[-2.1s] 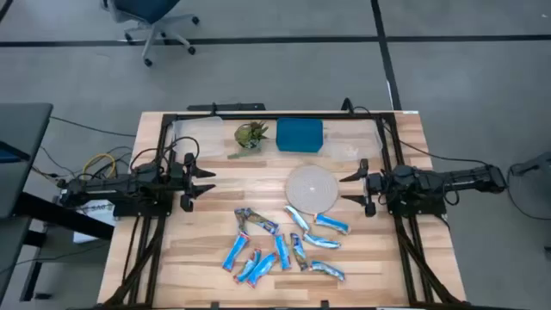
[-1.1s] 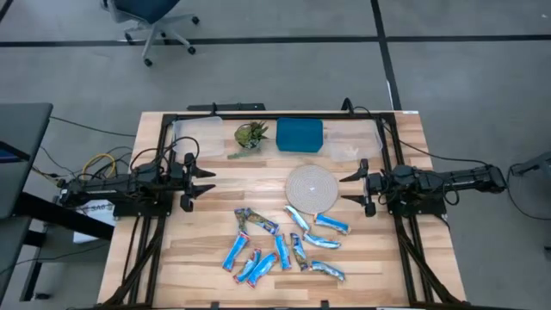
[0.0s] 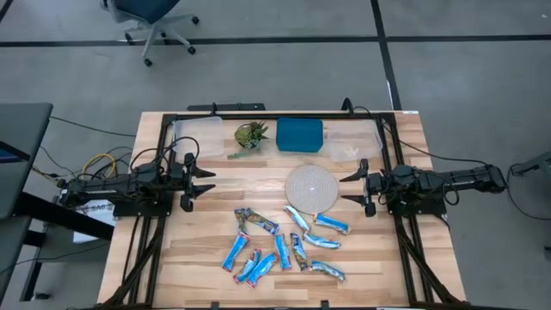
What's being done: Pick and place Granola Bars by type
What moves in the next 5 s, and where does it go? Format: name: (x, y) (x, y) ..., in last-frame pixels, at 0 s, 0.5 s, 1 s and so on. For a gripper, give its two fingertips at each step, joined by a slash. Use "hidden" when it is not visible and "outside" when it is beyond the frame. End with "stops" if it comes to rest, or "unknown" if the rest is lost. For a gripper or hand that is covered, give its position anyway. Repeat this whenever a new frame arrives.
blue wrapped granola bar: (331, 224) (331, 224) (331, 224) (331, 224) (331, 224) (331, 224) (331, 224) (331, 224) (331, 224) (329, 214) (332, 187)
robot's right gripper: (341, 196)/(339, 182) (342, 192)/(340, 180) (345, 183)/(341, 182) (343, 186)/(341, 181) (331, 182)/(334, 174) (335, 198)/(338, 190) (331, 222)/(335, 210) (330, 227)/(333, 214) (329, 227)/(331, 218) (325, 226)/(326, 223) (319, 169)/(321, 166)

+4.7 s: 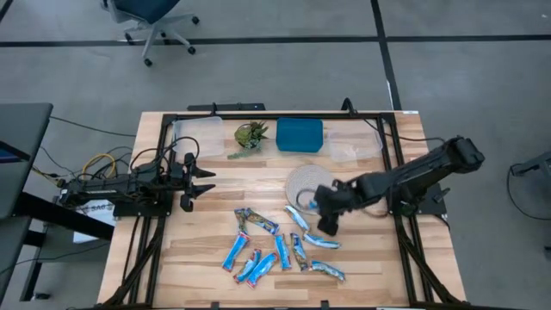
blue wrapped granola bar: (327, 208) (336, 174) (344, 140) (345, 138) (340, 142) stops
blue wrapped granola bar: (322, 241) (322, 241) (322, 241) (322, 241) (322, 241) (322, 241) (322, 241) (322, 241) (322, 241) (321, 241) (316, 207)
robot's right gripper: (319, 213)/(320, 209) (324, 147)/(327, 145) (339, 129)/(343, 128) (338, 135)/(342, 134) (337, 136)/(345, 133) (327, 169)/(335, 162) (333, 218)/(336, 206) (321, 242)/(322, 230) (320, 248)/(321, 237) (318, 244)/(318, 241) (312, 231)/(312, 230)

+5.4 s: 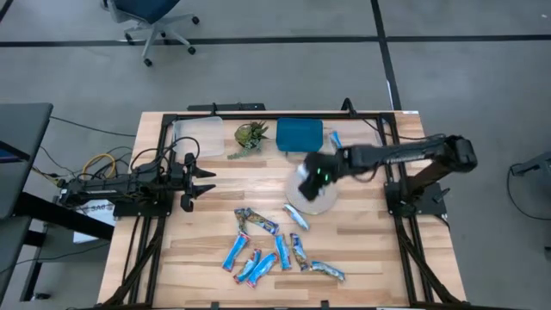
blue wrapped granola bar: (312, 180) (337, 144) (344, 139) (346, 143) hidden (347, 144) stops
blue and white wrapped granola bar: (296, 217) (296, 217) (296, 217) (296, 217) (296, 217) (296, 217) hidden hidden (296, 217) (298, 212) (305, 187)
robot's right gripper: (306, 183)/(307, 182) (334, 136)/(334, 136) (353, 134)/(354, 134) (353, 134)/(358, 133) (342, 143)/(348, 141) (323, 173)/(327, 169) (311, 210)/(314, 204) (296, 222)/(302, 210) (292, 220)/(296, 210) (292, 219)/(295, 213) (292, 218)/(292, 217)

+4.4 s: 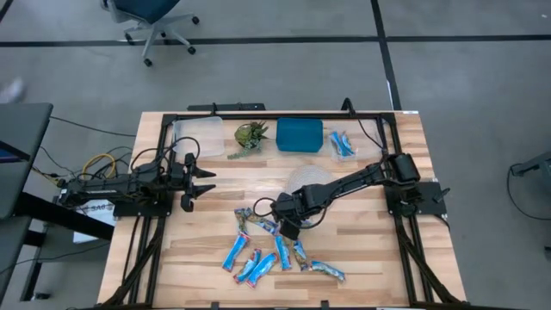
blue and white wrapped granola bar: (297, 217) (304, 192) (311, 168) (321, 146) (348, 134) (361, 136) (362, 141) (357, 144) stops
robot's right gripper: (292, 220)/(295, 212) (293, 219)/(293, 217) (288, 196)/(288, 195) (318, 137)/(319, 136) (349, 121)/(350, 121) (361, 134)/(361, 134) (362, 137)/(362, 137) (359, 138)/(364, 137) (335, 143)/(341, 140) (324, 191)/(328, 185) (340, 235)/(341, 227)

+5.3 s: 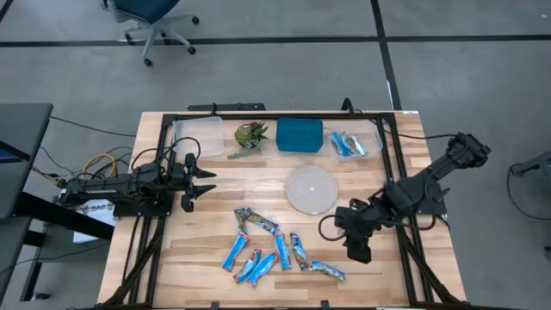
blue wrapped granola bar: (327, 270) (327, 270) (328, 270) (329, 270) (328, 269) (327, 258) (335, 224) (338, 171) (348, 137) (366, 133) (369, 133)
robot's right gripper: (345, 245)/(345, 237) (335, 258)/(336, 248) (323, 270)/(325, 259) (326, 271)/(328, 260) (326, 271)/(327, 267) (320, 264)/(320, 263) (328, 223)/(328, 223) (335, 170)/(335, 169) (344, 134)/(345, 134) (366, 130)/(367, 129) (368, 131)/(369, 131)

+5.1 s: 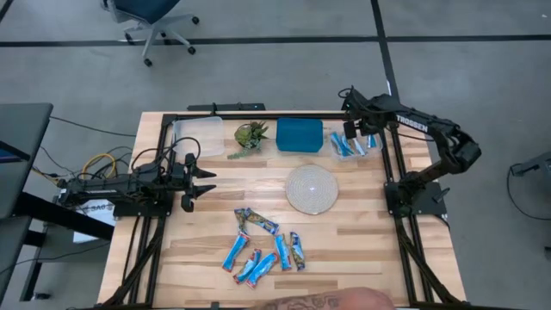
dark blue and brown wrapped granola bar: (297, 251) (297, 251) (297, 251) (297, 251) (297, 251) (297, 251) hidden (297, 251) (296, 250) (295, 249) (298, 230)
robot's right gripper: (368, 131)/(370, 131) (365, 131)/(371, 130) (345, 146)/(350, 144) (326, 192)/(329, 188) (315, 226)/(318, 222) (294, 231)/(302, 224) (300, 256)/(310, 248) (295, 259)/(305, 253) (294, 256)/(299, 252) (294, 255)/(296, 254) (296, 239)/(298, 237)

